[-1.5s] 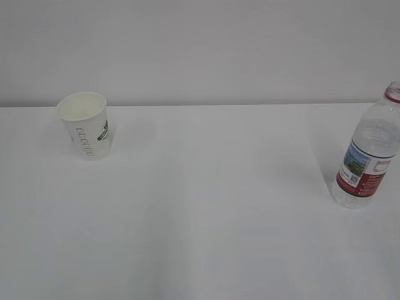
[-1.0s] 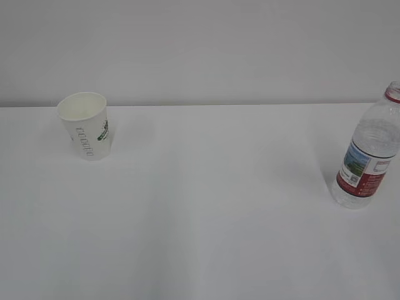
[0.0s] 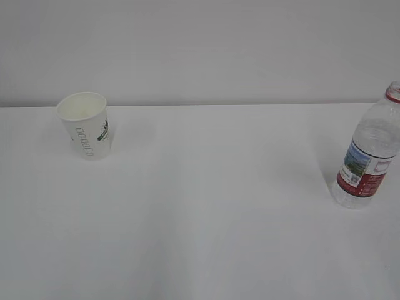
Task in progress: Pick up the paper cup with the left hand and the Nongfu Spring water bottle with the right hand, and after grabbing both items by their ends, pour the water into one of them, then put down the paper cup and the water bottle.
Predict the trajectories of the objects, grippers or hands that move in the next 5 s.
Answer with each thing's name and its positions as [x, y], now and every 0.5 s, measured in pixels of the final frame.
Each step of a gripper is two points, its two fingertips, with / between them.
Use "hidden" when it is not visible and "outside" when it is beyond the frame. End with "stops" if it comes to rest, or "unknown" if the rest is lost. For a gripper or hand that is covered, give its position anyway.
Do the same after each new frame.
robot's left gripper: outside outside outside outside outside outside outside outside/[6, 97] outside/[4, 69] [3, 75]/[34, 84] [17, 103]/[47, 113]

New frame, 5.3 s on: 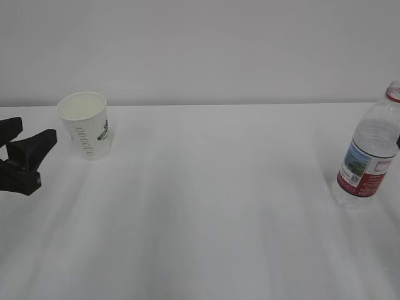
clear water bottle with red label: [369, 151] [369, 151] [369, 151] [369, 151] [369, 151] [369, 148] [367, 142] stops
robot's left gripper: [23, 125]/[52, 134] [35, 121]/[62, 133] [40, 126]/[67, 138] [40, 129]/[67, 139] [45, 135]/[71, 146] stops
robot's right gripper: outside [385, 183]/outside [377, 200]/outside [367, 187]/outside [359, 181]/[393, 182] [348, 175]/[381, 176] [347, 164]/[379, 165] [343, 151]/[380, 152] [342, 140]/[379, 140] [340, 147]/[375, 148] [341, 147]/[372, 147]

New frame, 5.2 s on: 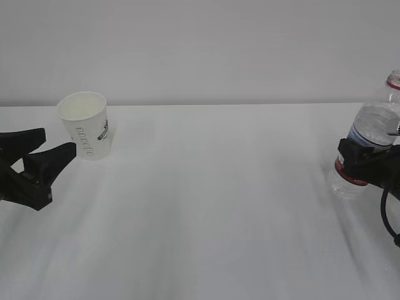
clear water bottle with red label: [368, 139] [367, 140] [369, 143] [378, 143] [388, 136] stops
robot's left gripper: [46, 136]/[72, 147] [46, 136]/[72, 147] [46, 136]/[72, 147] [46, 136]/[72, 147] [46, 136]/[72, 147] [35, 137]/[62, 145] [42, 164]/[77, 171] [54, 163]/[88, 169] [64, 152]/[98, 156] [75, 151]/[107, 151] [75, 145]/[107, 143]
robot's right gripper: [343, 147]/[368, 147] [344, 147]/[367, 147] [339, 150]/[362, 149] [353, 151]/[378, 150] [369, 140]/[396, 138] [369, 139]/[396, 135] [365, 142]/[392, 137] stops

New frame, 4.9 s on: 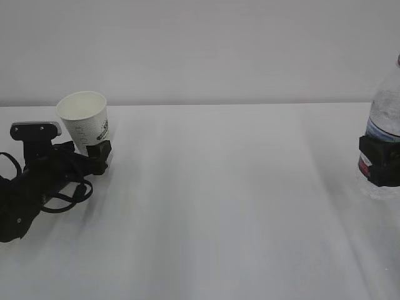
white paper cup: [87, 126] [88, 124] [88, 123] [87, 123] [93, 122] [109, 115] [132, 118] [167, 129] [205, 147] [245, 168] [283, 187]
clear water bottle with red label: [387, 134] [387, 133] [388, 132] [389, 131] [389, 131] [390, 131] [390, 131] [390, 131] [391, 134] [393, 146] [398, 161]
robot's left gripper: [75, 147]/[107, 145] [78, 141]/[110, 139] [83, 136]/[113, 134] [83, 132]/[112, 129] [92, 132]/[116, 131] [111, 126]/[133, 128] [139, 127]/[157, 134] [162, 131]/[178, 142] [212, 155]/[228, 171] [247, 176]/[264, 199] [282, 190]/[301, 217]
robot's right gripper: [365, 142]/[392, 135] [365, 142]/[392, 134] [366, 139]/[394, 132] [367, 139]/[395, 131] [367, 138]/[395, 131] [368, 138]/[396, 131] [369, 138]/[397, 131] [369, 138]/[397, 131] [369, 145]/[397, 138] [382, 138]/outside [396, 152]/outside

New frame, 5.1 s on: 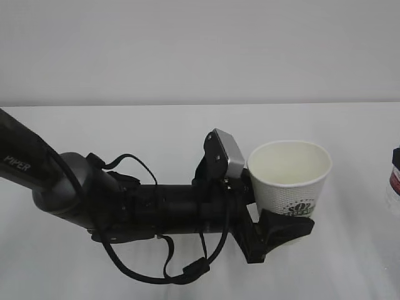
white paper cup: [289, 190] [310, 215] [309, 221] [310, 217] [311, 216] [311, 216] [312, 217] [313, 217] [318, 216] stops
clear water bottle with red label: [399, 164] [399, 163] [399, 150] [398, 134] [398, 131] [399, 124] [397, 123] [395, 126] [393, 132] [391, 136] [390, 140]
robot's left gripper: [286, 194]/[306, 222] [308, 219]/[328, 254] [303, 226]/[322, 260] [305, 222]/[324, 257] [307, 221]/[326, 256] [307, 222]/[327, 257] [307, 222]/[327, 256] [312, 226]/[332, 261] [315, 222]/[337, 256] [313, 219]/[336, 252] [311, 225]/[332, 259]
robot's right gripper: [399, 154]/outside outside outside outside outside outside outside outside outside stops

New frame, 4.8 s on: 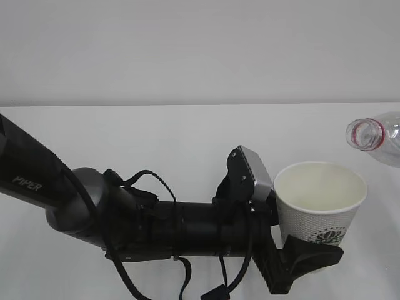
clear water bottle with red label: [391, 139] [389, 142] [388, 146] [388, 149] [388, 148] [388, 143] [388, 140] stops
robot's left gripper: [313, 219]/[336, 252] [310, 226]/[332, 260] stops

